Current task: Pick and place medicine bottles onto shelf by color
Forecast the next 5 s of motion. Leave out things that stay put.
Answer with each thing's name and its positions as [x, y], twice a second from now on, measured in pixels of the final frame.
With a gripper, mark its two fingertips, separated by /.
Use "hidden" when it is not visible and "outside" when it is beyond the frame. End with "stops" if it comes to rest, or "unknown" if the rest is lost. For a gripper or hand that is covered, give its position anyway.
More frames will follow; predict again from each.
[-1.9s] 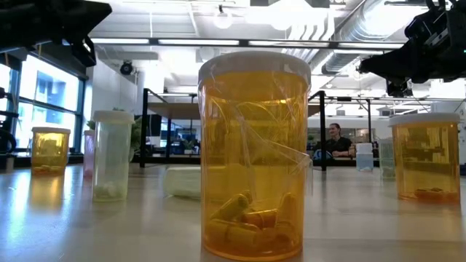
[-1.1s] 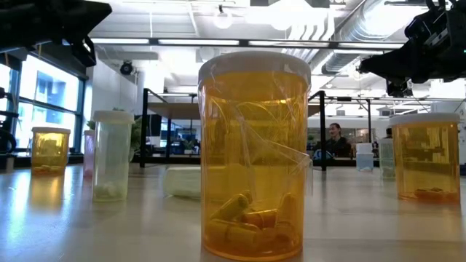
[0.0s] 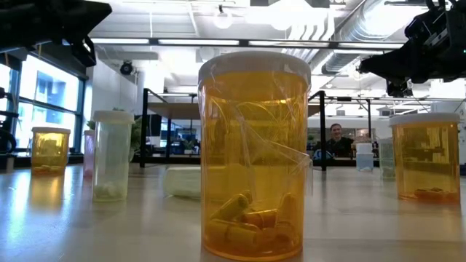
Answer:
pale green pill bottle: [388, 159] [388, 159] [388, 159] [388, 159] [388, 159] [388, 159] [388, 159] [388, 159] [387, 159] [346, 169] [336, 172]
robot's right gripper: [360, 68]/[360, 68] [360, 63]/[360, 63] [362, 45]/[362, 46] [371, 19]/[369, 30] [367, 63]/[372, 73] [375, 101]/[384, 108] [375, 120]/[385, 124] [377, 128]/[386, 132] [377, 137]/[386, 140] [377, 141]/[387, 143] [340, 120]/[345, 126]

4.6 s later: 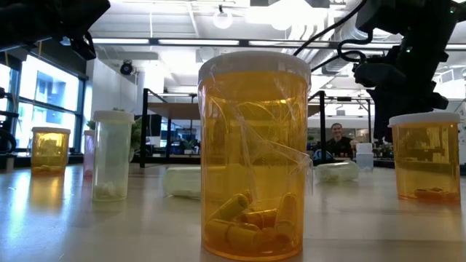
orange pill bottle: [426, 157] [426, 157] [426, 157] [426, 157] [426, 157] [426, 157] [426, 157] [426, 157] [426, 157] [424, 157] [371, 112]
robot's left gripper: [108, 1]/[108, 1] [108, 2]/[108, 2] [110, 7]/[107, 2] [111, 9]/[106, 1] [111, 9]/[106, 1] [111, 9]/[106, 2] [112, 13]/[107, 5] [113, 17]/[108, 10] stops
robot's right gripper: [375, 140]/[385, 143] [334, 116]/[338, 121] [318, 101]/[325, 110] [327, 73]/[324, 91] [323, 22]/[313, 54] outside/[342, 25] [427, 7]/[376, 46] [432, 84]/[381, 103] [452, 119]/[391, 133] [444, 130]/[395, 139] [398, 95]/[361, 104]

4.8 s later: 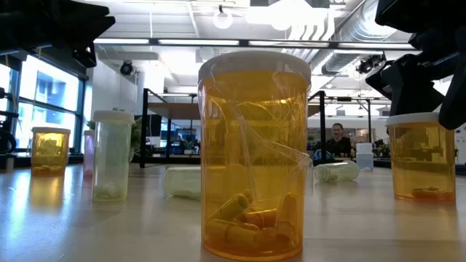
orange pill bottle: [422, 156] [303, 55] [240, 4] [265, 25] hidden hidden hidden hidden hidden hidden hidden
robot's right gripper: [436, 129]/[394, 136] [286, 12]/[277, 21] outside [261, 10]/[271, 12] [279, 57]/[289, 61] [280, 78]/[291, 83] [268, 52]/[278, 58] [269, 84]/[279, 87] [274, 91]/[285, 94] [275, 94]/[286, 96] [275, 94]/[287, 96]

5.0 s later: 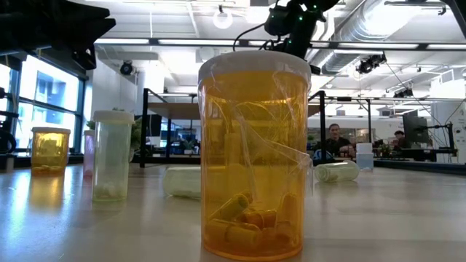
robot's left gripper: [114, 20]/[109, 13] [114, 20]/[109, 13] [114, 20]/[109, 13] [114, 23]/[109, 16] [114, 23]/[109, 16] [115, 26]/[108, 16] [117, 27]/[108, 15] [115, 9]/outside outside [133, 47]/[124, 36] [133, 18]/[121, 6]
robot's right gripper: [275, 94]/[287, 96] [274, 93]/[288, 96] [279, 66]/[291, 72] [283, 47]/[289, 55] [303, 67]/[303, 75] [297, 40]/[295, 53] [301, 21]/[294, 36] [315, 17]/[304, 35] [321, 10]/[308, 29] [324, 19]/[310, 36] [324, 19]/[310, 37]

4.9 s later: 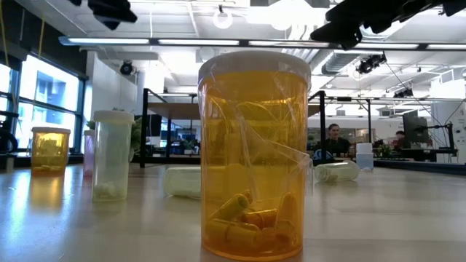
pink pill bottle: [92, 154] [92, 154] [92, 154] [92, 154] [92, 154] [92, 154] hidden hidden [171, 90] [192, 55] [191, 62]
robot's left gripper: [135, 19]/[124, 7] [117, 60]/[105, 53] [111, 93]/[99, 90] [111, 111]/[110, 108] [103, 127]/[108, 123] [98, 138]/[103, 135] [94, 139]/[97, 137] [101, 133]/[102, 131] [158, 88]/[160, 83] [188, 43]/[192, 39] [183, 52]/[188, 49]
robot's right gripper: [324, 19]/[310, 37] [324, 19]/[311, 38] [324, 19]/[311, 38] [324, 19]/[311, 38] [324, 19]/[311, 38] [324, 19]/[311, 38] [324, 19]/[311, 38] [324, 19]/[311, 39] [323, 22]/[312, 44] [314, 42]/[313, 60] [312, 54]/[311, 70]

